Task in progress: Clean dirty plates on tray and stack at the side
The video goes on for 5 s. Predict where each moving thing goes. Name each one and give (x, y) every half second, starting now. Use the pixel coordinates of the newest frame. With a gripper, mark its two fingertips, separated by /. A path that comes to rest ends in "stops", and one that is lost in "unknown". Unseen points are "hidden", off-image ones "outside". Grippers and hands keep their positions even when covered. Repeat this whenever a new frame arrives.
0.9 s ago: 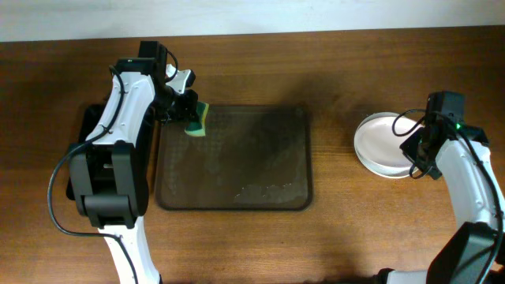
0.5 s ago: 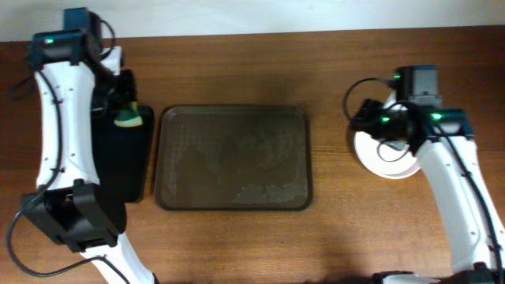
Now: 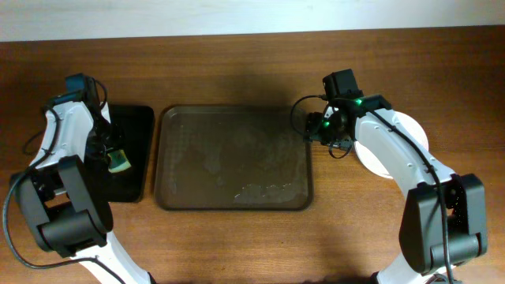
large dark brown tray: (234, 158) (234, 158) (243, 153) (248, 150) stops
robot's left gripper: (112, 153)/(124, 148) (98, 130)/(129, 118) (109, 122)/(140, 112) (109, 122)/(140, 111) (100, 117)/(138, 106) (100, 116)/(138, 106) (100, 116)/(138, 106) (100, 116)/(138, 106) (97, 116)/(136, 106) (92, 139)/(144, 138) (129, 178)/(173, 182)
robot's right gripper: (305, 135)/(328, 141) (308, 152)/(311, 153) (320, 148)/(321, 148) (322, 135)/(324, 135) (356, 84)/(407, 79) (397, 91)/(461, 83) (361, 170)/(405, 164) (351, 174)/(392, 167) stops

